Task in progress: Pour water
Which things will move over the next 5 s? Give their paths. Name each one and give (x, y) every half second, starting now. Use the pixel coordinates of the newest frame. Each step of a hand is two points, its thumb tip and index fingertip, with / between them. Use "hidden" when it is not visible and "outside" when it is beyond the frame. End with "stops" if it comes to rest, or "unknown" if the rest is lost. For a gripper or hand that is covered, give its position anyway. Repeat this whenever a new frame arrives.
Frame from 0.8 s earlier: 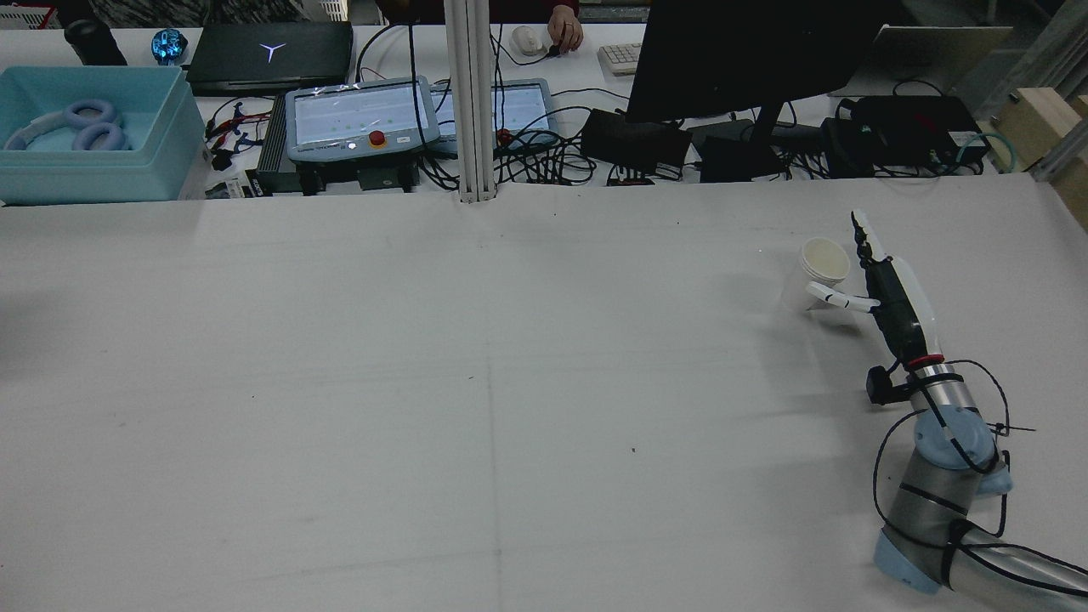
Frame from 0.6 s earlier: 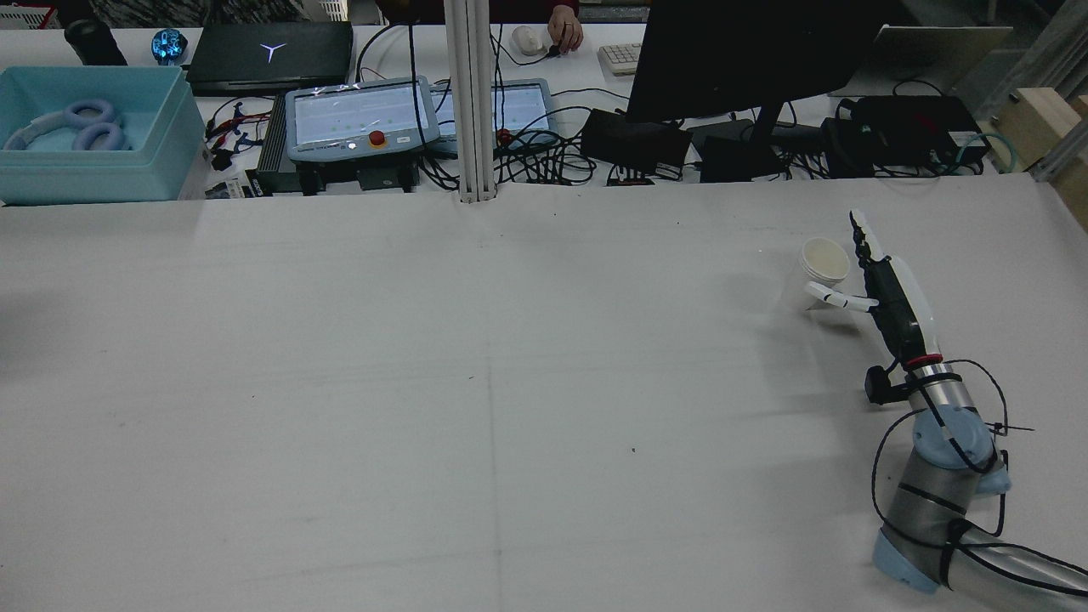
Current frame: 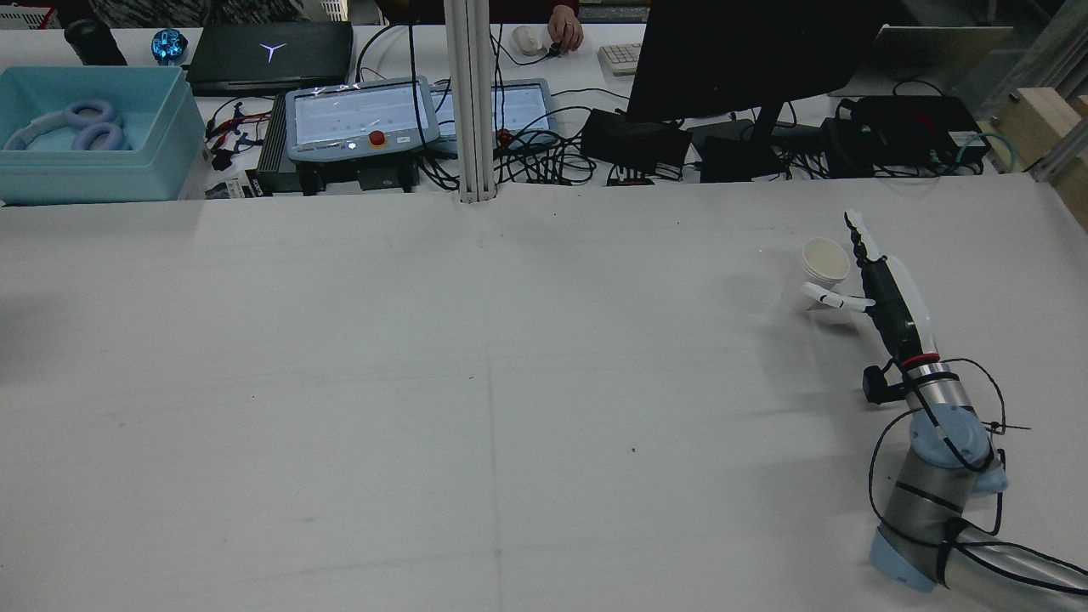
white paper cup: (814, 275) (815, 274) (816, 274) (811, 272) (811, 270) (803, 269) (798, 269) (794, 248) (791, 223) (784, 143) (745, 73)
right robot hand: (804, 287)/(847, 212) (811, 282)/(851, 208) (816, 277)/(855, 204) (800, 276)/(832, 204) (790, 283)/(805, 221) (777, 283)/(789, 228) (771, 284)/(781, 235) (765, 259)/(779, 214) (760, 229)/(777, 187) (744, 151)/(771, 97) (697, 89)/(733, 25)

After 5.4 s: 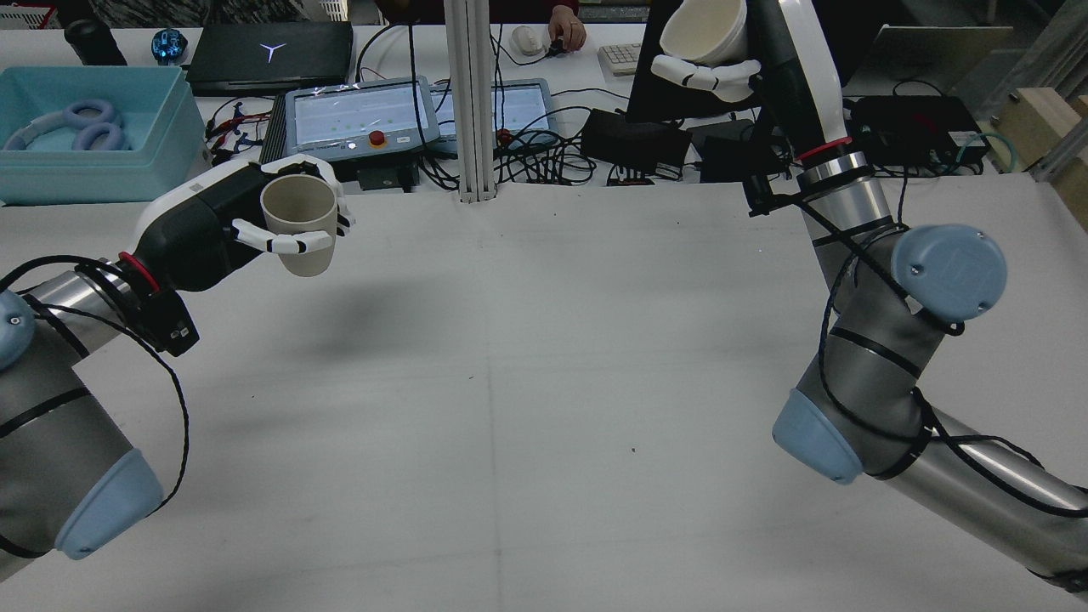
white paper cup: (709, 37) (640, 76) (572, 107) (557, 115) (560, 118) (577, 128) (651, 164) (725, 200) (751, 255) (722, 311) (704, 313)
beige cup: (301, 223) (404, 243) (468, 256) (479, 256) (480, 254) (460, 249) (355, 234) (249, 219) (116, 228) (2, 253) hidden
left robot hand: (330, 240)/(340, 201) (433, 264)/(444, 224) (495, 278)/(505, 238) (506, 278)/(516, 237) (508, 275)/(517, 233) (489, 268)/(497, 226) (384, 249)/(392, 208) (278, 230)/(287, 190) (136, 234)/(151, 194) (8, 255)/(32, 214) outside
right robot hand: (655, 65)/(695, 0) (585, 117)/(628, 23) (518, 158)/(559, 40) (507, 169)/(536, 47) (515, 175)/(530, 54) (539, 175)/(544, 58) (627, 147)/(641, 51) (714, 119)/(737, 43) (804, 140)/(830, 59) (875, 201)/(898, 98) (891, 217)/(915, 118)

